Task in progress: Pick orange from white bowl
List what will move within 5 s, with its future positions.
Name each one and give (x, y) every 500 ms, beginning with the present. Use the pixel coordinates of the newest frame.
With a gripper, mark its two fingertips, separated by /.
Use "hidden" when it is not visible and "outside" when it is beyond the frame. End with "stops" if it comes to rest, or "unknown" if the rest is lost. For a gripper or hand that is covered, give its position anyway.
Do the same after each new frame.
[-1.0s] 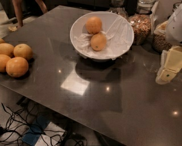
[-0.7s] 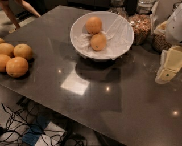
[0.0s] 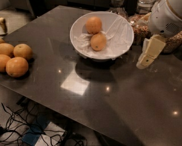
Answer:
robot gripper: (139, 67)/(134, 24) (131, 62)/(128, 20) (127, 62)/(126, 20) (114, 55)/(119, 18) (107, 51)/(115, 17) (103, 48)/(113, 16) (96, 45)/(107, 15) (94, 44)/(106, 15) (88, 42)/(102, 15) (86, 40)/(100, 15) (86, 39)/(100, 16)

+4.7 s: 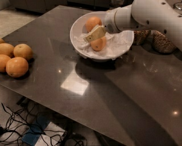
robot gripper: (85, 39)/(100, 15) (86, 38)/(99, 16) (87, 37)/(99, 16) (86, 36)/(98, 16) (85, 36)/(97, 17) (84, 36)/(97, 17) (85, 35)/(97, 18) (87, 33)/(97, 19) (87, 32)/(97, 19) (88, 32)/(98, 19) (90, 31)/(100, 18)

